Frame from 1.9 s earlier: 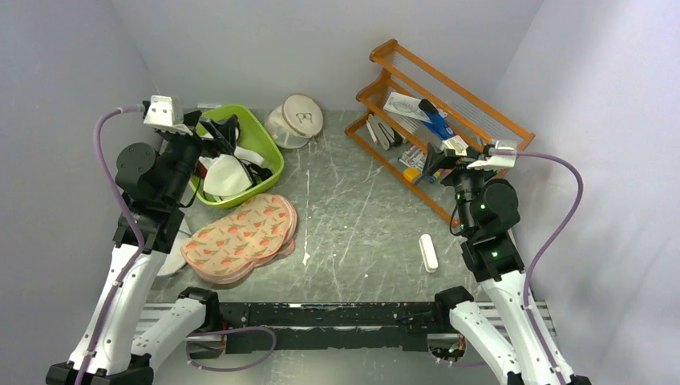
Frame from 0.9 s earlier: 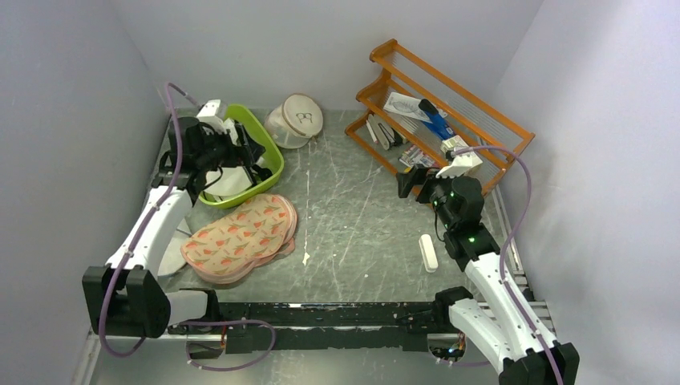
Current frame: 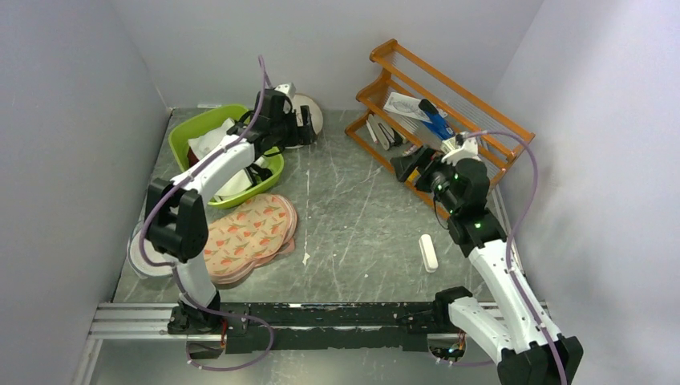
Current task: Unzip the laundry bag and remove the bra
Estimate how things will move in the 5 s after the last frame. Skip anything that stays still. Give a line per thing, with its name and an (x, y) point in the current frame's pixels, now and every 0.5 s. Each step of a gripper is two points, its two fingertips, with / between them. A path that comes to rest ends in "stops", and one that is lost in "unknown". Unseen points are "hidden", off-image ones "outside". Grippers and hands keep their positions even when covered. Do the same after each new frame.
round white mesh laundry bag: (293, 121) (293, 121) (293, 121) (295, 122) (297, 120) (305, 134) (322, 153) (333, 164) stops
robot's left gripper: (291, 139)/(315, 137) (285, 147)/(308, 141) (287, 142)/(309, 136) (287, 135)/(310, 130) (295, 129)/(302, 127) (311, 136)/(311, 136) (322, 156)/(322, 156) (328, 162)/(328, 162) stops
robot's right gripper: (393, 159)/(418, 166) (398, 141)/(414, 163) (404, 152)/(428, 169) (406, 165)/(433, 177) (401, 171)/(428, 182) (382, 189)/(408, 192) (347, 197)/(370, 194) (343, 190)/(351, 189) (336, 186)/(342, 185) stops

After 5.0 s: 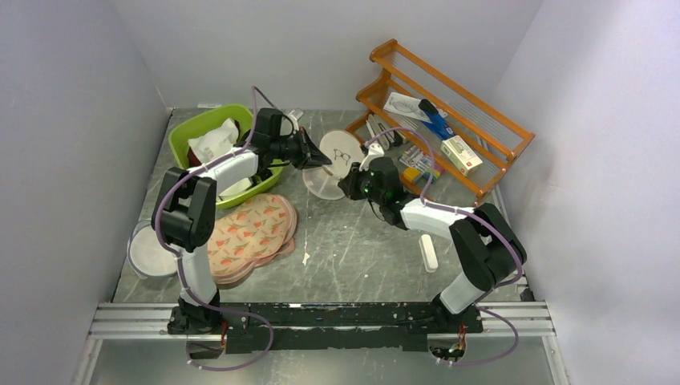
round white mesh laundry bag: (333, 165) (338, 165) (340, 170) (338, 174) (339, 175) (339, 175) (339, 176) (340, 177) (340, 178) (339, 179) (341, 184)
robot's left gripper: (331, 164)/(331, 164) (331, 161)/(331, 161) (317, 158)/(332, 150) (338, 148)/(359, 156) (345, 167)/(356, 181) (346, 172)/(357, 187) (348, 174)/(353, 181) (352, 174)/(352, 174) (352, 170)/(352, 170) (351, 167)/(362, 181) (356, 172)/(364, 184)
robot's right gripper: (339, 183)/(341, 183) (365, 181)/(366, 181) (366, 185)/(367, 185) (356, 188)/(357, 188) (357, 188)/(357, 188) (356, 188)/(357, 188) (356, 188)/(357, 188) (363, 184)/(364, 184) (374, 185)/(374, 185) (360, 189)/(361, 189) (361, 183)/(361, 183)

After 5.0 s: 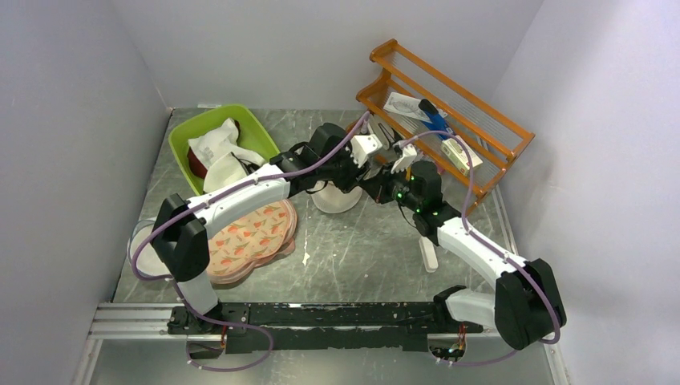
robot's right gripper: (361, 183)/(361, 183) (362, 183)/(363, 183) (367, 180)/(368, 180) (376, 180)/(377, 180) (362, 184)/(362, 184) (358, 185)/(359, 185) (362, 182)/(363, 182) (368, 182)/(369, 182) (375, 182)/(376, 182) (361, 184)/(362, 184) (359, 184)/(360, 184)

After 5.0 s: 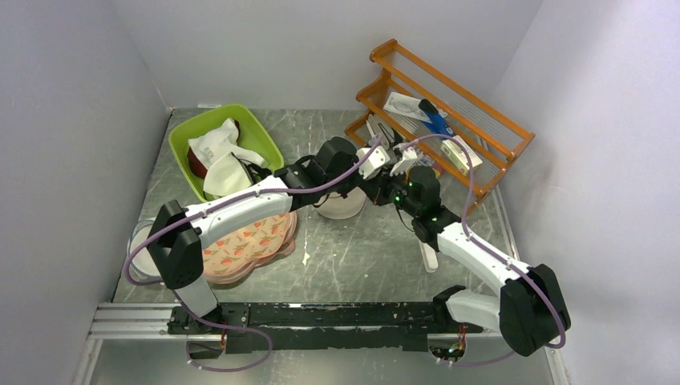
round white mesh laundry bag: (343, 191) (344, 195) (345, 196) (345, 195) (346, 196) (348, 197) (349, 199) (348, 202) (347, 204) (343, 208) (340, 207)
robot's left gripper: (357, 177)/(357, 178) (356, 177)/(356, 177) (354, 174)/(355, 175) (351, 171)/(358, 181) (353, 173)/(358, 181) (357, 179)/(357, 179) (357, 183)/(357, 183) (352, 175)/(352, 175) (357, 188)/(357, 188) (356, 195)/(356, 195) (355, 180)/(355, 180)

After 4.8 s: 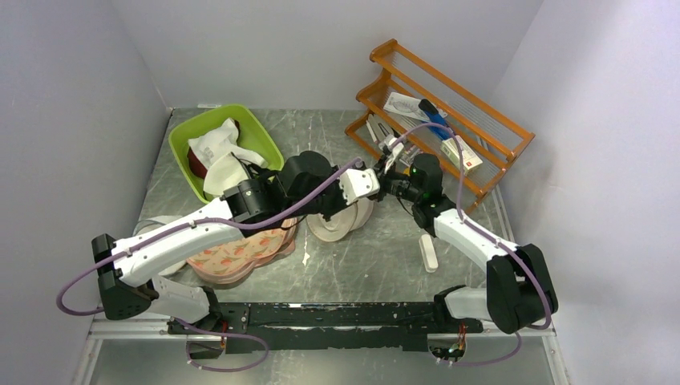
round white mesh laundry bag: (341, 212) (338, 201) (337, 194) (337, 191) (337, 195) stops
robot's left gripper: (354, 196)/(354, 196) (350, 158)/(350, 158) (357, 159)/(357, 159) (332, 138)/(332, 138) (309, 123)/(319, 124) (297, 141)/(318, 146) (345, 200)/(354, 203) (343, 210)/(354, 209) (345, 211)/(353, 211) (350, 197)/(350, 197) (346, 185)/(346, 185)
robot's right gripper: (350, 182)/(352, 180) (366, 196)/(390, 192) (344, 220)/(369, 219) (369, 221)/(370, 221) (369, 218)/(369, 218) (362, 210)/(362, 210) stops

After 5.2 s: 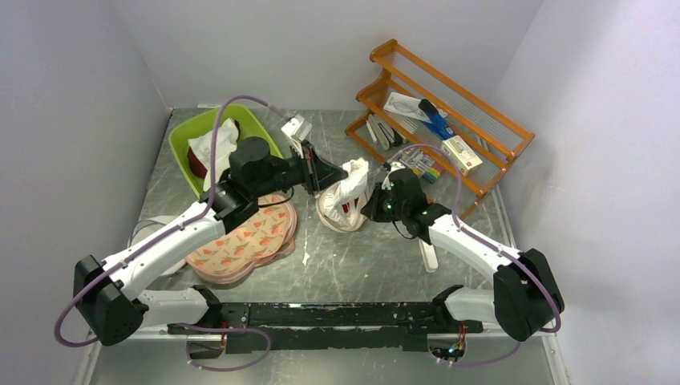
white bra: (346, 192) (354, 170) (293, 124) (228, 146) (227, 162) stops
robot's left gripper: (347, 173)/(347, 173) (348, 129)/(348, 129) (275, 81)/(275, 81) (228, 122)/(228, 122) (222, 123)/(222, 123) (217, 117)/(217, 117) (210, 126)/(226, 120) (217, 121)/(242, 109) (314, 180)/(327, 182) (359, 210)/(359, 210) (354, 208)/(355, 208)

